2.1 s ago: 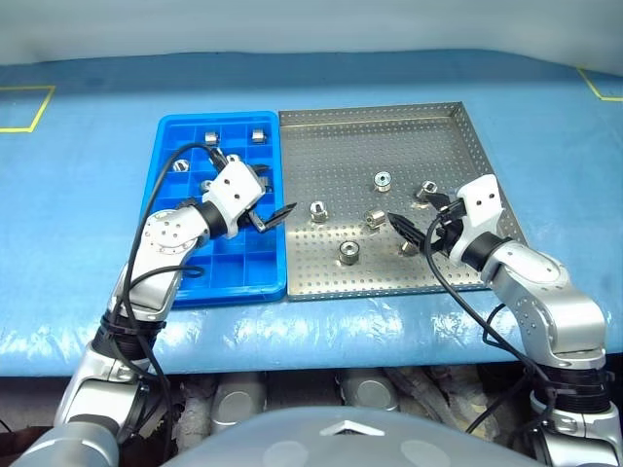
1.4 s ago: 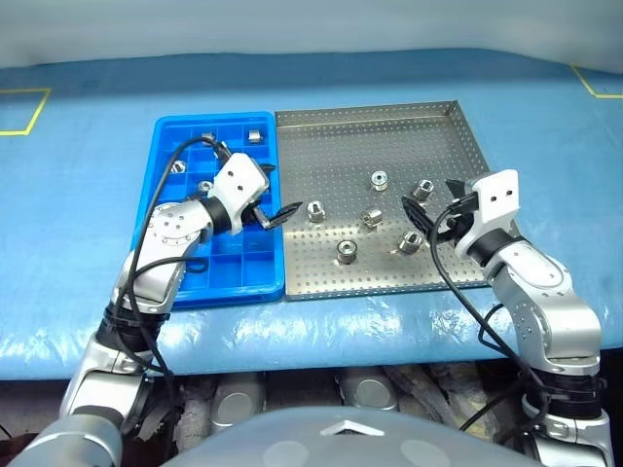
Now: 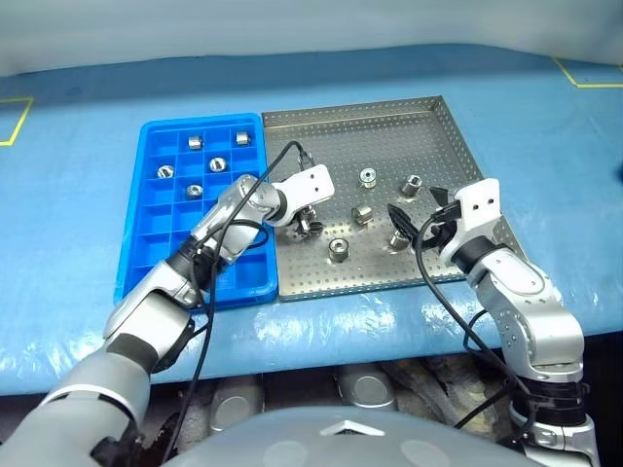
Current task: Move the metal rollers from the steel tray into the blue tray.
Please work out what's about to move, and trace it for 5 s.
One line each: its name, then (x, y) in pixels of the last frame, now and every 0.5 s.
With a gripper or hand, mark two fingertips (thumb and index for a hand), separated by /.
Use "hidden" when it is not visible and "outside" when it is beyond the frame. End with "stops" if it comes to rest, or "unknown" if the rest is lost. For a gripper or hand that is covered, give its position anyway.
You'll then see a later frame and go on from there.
metal roller: (308, 212) (308, 213) (309, 215) (311, 216) (314, 217) (308, 216) (291, 216) (282, 218) (277, 220) (275, 224) (272, 223)
metal roller: (362, 214) (365, 215) (368, 217) (372, 219) (377, 220) (370, 219) (352, 212) (343, 210) (335, 209) stops
metal roller: (339, 250) (341, 250) (344, 251) (348, 251) (351, 253) (346, 252) (330, 249) (322, 248) (316, 247) stops
metal roller: (368, 178) (371, 179) (375, 179) (380, 180) (385, 181) (378, 180) (357, 175) (347, 174) (338, 173) (334, 172) (333, 172)
metal roller: (412, 185) (415, 186) (420, 187) (424, 189) hidden (423, 189) (400, 181) (389, 178) (381, 176) (376, 175) (375, 174)
metal roller: (400, 238) (403, 240) (406, 242) (409, 244) (412, 247) (407, 245) (391, 235) (381, 233) (374, 231) (371, 229) (370, 227)
perforated steel tray: (378, 194) (381, 194) (385, 195) (389, 197) (394, 199) (387, 197) (368, 191) (358, 189) (350, 188) (346, 188) (345, 188)
left gripper: (311, 199)/(324, 227) (288, 191)/(298, 210) (256, 178)/(264, 191) (225, 165)/(231, 172) (253, 165)/(262, 175) (293, 173)/(302, 185) (311, 188)/(322, 205) (286, 192)/(302, 216) (273, 205)/(282, 229) (263, 214)/(273, 239) (264, 215)/(280, 242)
right gripper: (387, 203)/(429, 188) (382, 202)/(424, 187) (373, 201)/(414, 185) (365, 200)/(405, 184) (341, 207)/(377, 183) (345, 208)/(383, 181) (372, 209)/(418, 183) (371, 204)/(419, 180) (366, 201)/(414, 179) stops

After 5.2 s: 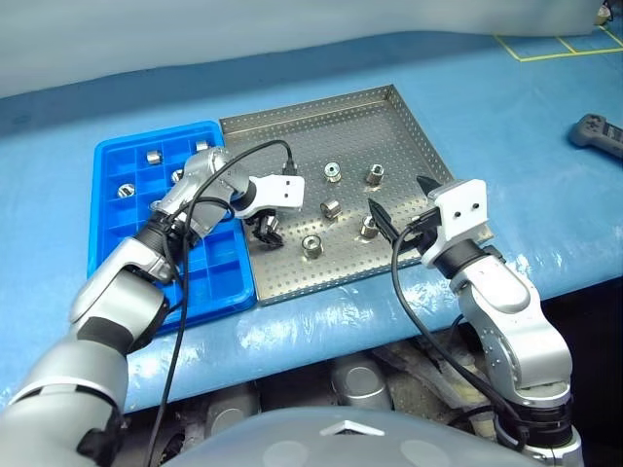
metal roller: (271, 223) (261, 210) (255, 197) (248, 192) (242, 193) (237, 193) (244, 193) (249, 191) (249, 193) (246, 197) (228, 193)
metal roller: (331, 208) (326, 197) (320, 184) (310, 171) (293, 161) (277, 151) (274, 139) (272, 127) (263, 116) (250, 106) (263, 106)
metal roller: (311, 246) (306, 233) (302, 221) (301, 221) (296, 221) (291, 222) (296, 221) (302, 221) (301, 221) (297, 221) (306, 221)
metal roller: (332, 172) (330, 163) (330, 154) (329, 153) (322, 153) (316, 153) (323, 153) (330, 153) (329, 153) (323, 153) (334, 154)
metal roller: (375, 174) (372, 166) (371, 159) (370, 158) (363, 157) (357, 156) (363, 157) (370, 158) (370, 158) (364, 157) (375, 160)
metal roller: (370, 227) (364, 216) (361, 207) (361, 207) (355, 207) (350, 207) (354, 207) (359, 206) (360, 206) (355, 205) (365, 208)
perforated steel tray: (345, 188) (341, 178) (339, 167) (338, 166) (332, 166) (325, 166) (332, 167) (338, 167) (337, 167) (332, 167) (343, 169)
left gripper: (265, 215)/(282, 243) (258, 202)/(274, 226) (256, 190)/(271, 210) (274, 173)/(287, 201) (267, 169)/(281, 196) (260, 164)/(275, 190) (247, 169)/(262, 191) (236, 174)/(255, 196) (236, 182)/(253, 200) (239, 192)/(250, 205) (223, 187)/(236, 200)
right gripper: (368, 198)/(417, 176) (369, 197)/(418, 175) (370, 195)/(418, 174) (370, 194)/(418, 173) (362, 195)/(408, 174) (353, 195)/(399, 174) (351, 196)/(397, 174) (347, 200)/(391, 177) (342, 199)/(386, 175) stops

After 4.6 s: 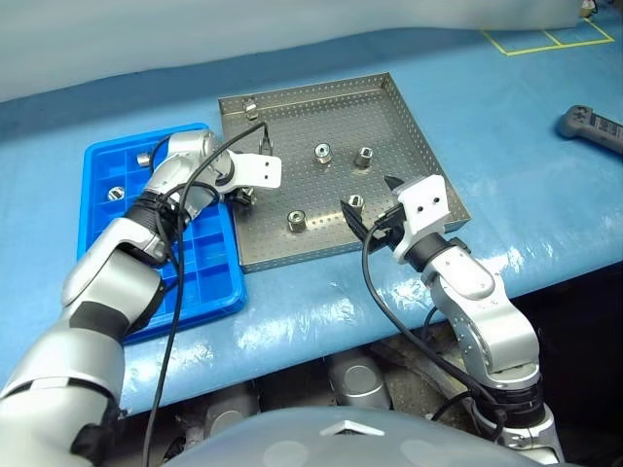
metal roller: (246, 197) (223, 192) (201, 188) (169, 194) (158, 208) hidden hidden (144, 231) (129, 241) (128, 242) (139, 235)
metal roller: (249, 106) (266, 106) (283, 105) (302, 105) (313, 113) (324, 148) (323, 168) hidden (296, 197) (293, 194) (302, 194)
metal roller: (297, 221) (308, 221) (319, 222) (331, 223) (338, 224) (339, 224) (334, 223) (322, 225) (318, 252) (316, 251) (324, 251)
metal roller: (323, 153) (337, 155) (351, 156) (367, 159) (377, 161) (378, 161) (371, 160) (354, 158) (341, 176) (339, 176) (348, 177)
metal roller: (364, 157) (378, 160) (393, 164) (410, 169) (419, 171) hidden hidden (396, 166) (385, 179) (382, 178) (390, 181)
metal roller: (355, 205) (367, 208) (379, 211) hidden hidden hidden hidden (382, 214) (386, 236) (382, 234) (386, 238)
perforated steel tray: (332, 167) (346, 169) (360, 171) (377, 174) (387, 176) (387, 176) (381, 175) (364, 173) (352, 191) (349, 191) (358, 193)
left gripper: (240, 192)/(251, 204) (219, 185)/(232, 199) (198, 179)/(214, 194) (166, 184)/(184, 198) (149, 197)/(177, 206) (182, 184)/(215, 200) (251, 178)/(283, 193) (309, 171)/(335, 178) (304, 169)/(326, 173) (263, 176)/(296, 186) (290, 190)/(314, 198)
right gripper: (340, 200)/(384, 176) (342, 203)/(384, 178) (343, 206)/(385, 180) (340, 209)/(380, 182) (333, 211)/(372, 183) (335, 210)/(374, 182) (344, 213)/(384, 187) (354, 217)/(397, 195) (360, 214)/(405, 194) (359, 218)/(404, 197) (352, 216)/(395, 195)
human hand: outside outside outside (367, 120)/(349, 115) (334, 128)/(321, 113) (327, 160)/(312, 141) (414, 203)/(405, 179) (483, 227)/(482, 194) (481, 233)/(473, 199) (559, 268)/(540, 258) outside

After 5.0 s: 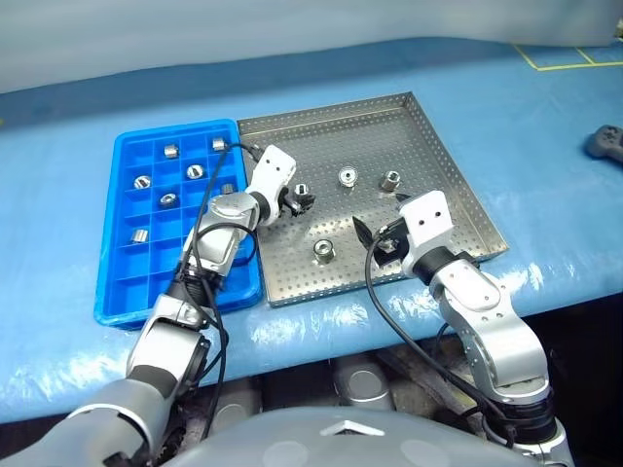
metal roller: (139, 235) (137, 236) (137, 236) hidden hidden (151, 228) (136, 237) (137, 236) (139, 235) (137, 235) hidden
metal roller: (302, 194) (298, 195) (296, 192) (295, 194) (329, 193) (313, 192) hidden (314, 189) (316, 189) (302, 185) (249, 172)
metal roller: (324, 251) (322, 250) (323, 250) (319, 251) (346, 254) (335, 252) (322, 251) stops
metal roller: (348, 177) (346, 177) (347, 177) (343, 176) (380, 184) (363, 179) (347, 177) stops
metal roller: (390, 181) (389, 180) (389, 180) (386, 179) (423, 192) (406, 186) (389, 180) stops
perforated steel tray: (358, 193) (356, 192) (357, 192) (353, 191) (389, 198) (373, 195) (357, 192) stops
left gripper: (290, 190)/(314, 198) (295, 197)/(316, 208) (292, 193)/(308, 199) (275, 153)/(294, 165) (295, 172)/(317, 190) (318, 186)/(337, 202) (309, 185)/(330, 197) (309, 192)/(325, 203) (310, 190)/(327, 200) (293, 185)/(311, 194) (237, 172)/(259, 184)
right gripper: (352, 216)/(395, 195) (353, 216)/(397, 194) (351, 215)/(394, 194) (347, 217)/(388, 195) (328, 217)/(368, 193) (347, 216)/(389, 194) (351, 216)/(394, 196) (349, 215)/(391, 193) (346, 217)/(389, 196) (344, 220)/(385, 198) (339, 223)/(380, 200)

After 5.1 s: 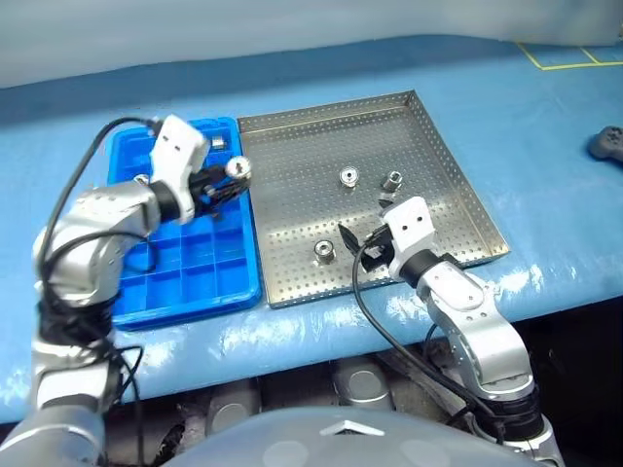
metal roller: hidden (180, 211) (178, 212) (173, 213) (159, 219) (134, 234) (126, 239) hidden hidden hidden hidden
metal roller: (238, 169) (173, 245) (165, 253) (160, 275) hidden (128, 300) (123, 306) hidden (146, 285) (148, 283) (150, 281)
metal roller: (324, 251) (356, 255) (355, 255) (353, 255) (344, 254) (325, 249) (312, 240) (253, 173) (191, 217) (185, 231) (192, 247)
metal roller: (349, 177) (393, 187) (392, 187) (389, 185) (376, 183) (352, 178) (343, 177) (347, 177) (373, 182) stops
metal roller: (392, 182) (437, 198) (436, 198) (434, 197) hidden (394, 182) (386, 180) (389, 181) (417, 187) hidden hidden
perforated steel tray: (360, 193) (403, 203) (402, 203) (398, 202) (386, 198) (361, 193) (353, 192) (357, 192) (383, 197) stops
left gripper: (226, 169)/(249, 182) (161, 243)/(185, 257) (152, 253)/(176, 267) (168, 229)/(205, 253) (297, 222)/(322, 251) (315, 242)/(338, 266) (311, 237)/(328, 251) (255, 159)/(275, 175) (191, 211)/(212, 226) (183, 225)/(206, 236) (219, 183)/(254, 209)
right gripper: (338, 224)/(379, 200) (313, 227)/(349, 197) (315, 226)/(351, 196) (325, 223)/(362, 194) (363, 216)/(405, 195) (393, 215)/(435, 204) (391, 214)/(433, 203) (374, 212)/(415, 199) (361, 212)/(401, 197) (359, 212)/(399, 197) (358, 202)/(397, 190)

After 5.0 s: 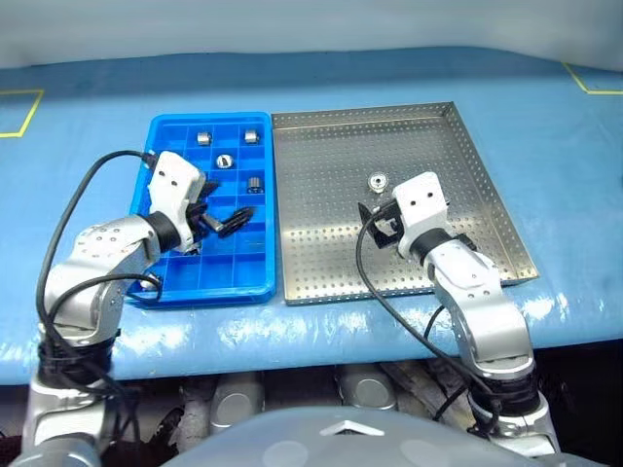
metal roller: hidden (154, 221) (160, 218) (166, 214) (172, 210) (179, 205) (181, 205) (164, 214) (156, 218) (162, 215) (163, 215)
metal roller: (150, 281) hidden hidden hidden hidden (165, 267) (166, 267) hidden hidden hidden (151, 278)
metal roller: (192, 247) hidden hidden hidden hidden (207, 235) (208, 235) hidden hidden hidden (192, 243)
metal roller: (378, 183) (373, 182) (377, 184) (348, 187) (296, 191) (244, 196) (238, 202) hidden hidden hidden (228, 209)
metal roller: hidden hidden (425, 192) (429, 194) (436, 198) (443, 202) (445, 203) (429, 192) (423, 188) (426, 178) (243, 216)
metal roller: hidden (404, 245) (406, 247) (411, 250) (418, 253) (425, 257) (427, 258) (412, 251) (406, 247) (411, 250) (413, 250)
perforated steel tray: (387, 198) (383, 198) (388, 199) (394, 201) (401, 204) (408, 206) (410, 206) (393, 200) (385, 198) (390, 199) (391, 199)
left gripper: (219, 183)/(254, 209) (243, 190)/(276, 218) (251, 198)/(284, 225) (229, 196)/(265, 219) (192, 189)/(232, 207) (155, 183)/(200, 195) (175, 181)/(218, 196) (259, 171)/(295, 192) (265, 172)/(301, 193) (258, 174)/(294, 194) (129, 115)/(177, 132)
right gripper: (358, 202)/(397, 190) (369, 180)/(395, 164) (358, 182)/(383, 167) (333, 191)/(351, 175) (282, 197)/(302, 180) (231, 203)/(253, 186) (236, 189)/(264, 172) (412, 163)/(443, 159) (409, 181)/(434, 168) (413, 181)/(433, 169) (230, 229)/(256, 211)

